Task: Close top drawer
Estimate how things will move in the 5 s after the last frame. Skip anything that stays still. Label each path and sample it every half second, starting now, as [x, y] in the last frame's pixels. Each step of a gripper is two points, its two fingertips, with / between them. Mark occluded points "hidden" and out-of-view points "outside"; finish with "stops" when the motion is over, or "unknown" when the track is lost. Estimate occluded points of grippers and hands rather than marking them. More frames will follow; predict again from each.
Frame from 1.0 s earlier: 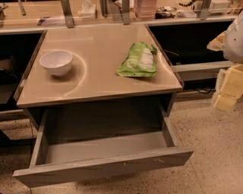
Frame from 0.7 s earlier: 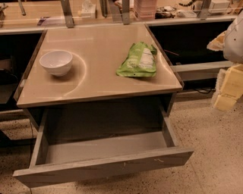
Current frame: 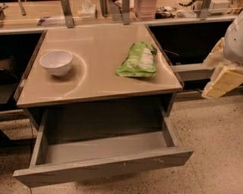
grey wooden top drawer: [104, 142] [104, 142] [104, 142] [104, 142] [104, 142] [104, 142] [104, 142] [104, 142] [103, 139] [104, 135] [103, 130]
robot gripper with yellow fingers: [203, 66]/[204, 96] [203, 79]/[204, 86] [207, 88]/[208, 92] [199, 120]/[200, 125] [190, 152]/[191, 157] [180, 174]/[181, 178] [167, 175]/[168, 179] [154, 177]/[155, 180] [146, 168]/[147, 171] [146, 160]/[146, 163] [143, 143]/[144, 146]

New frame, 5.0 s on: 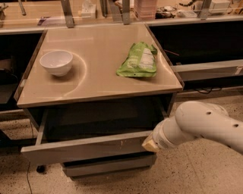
grey wooden top drawer: [103, 130] [103, 127] [103, 125] [102, 124] [102, 124] [102, 122] [102, 119] stops
robot gripper with yellow fingers: [143, 143]/[144, 146] [142, 135]/[143, 138] [140, 124]/[141, 127] [138, 126]/[139, 129] [138, 131]/[139, 135] [135, 126]/[136, 129] [133, 119]/[133, 122] [133, 119]/[133, 122] [135, 120]/[136, 123] [163, 145]/[164, 149] [173, 154]/[174, 158]

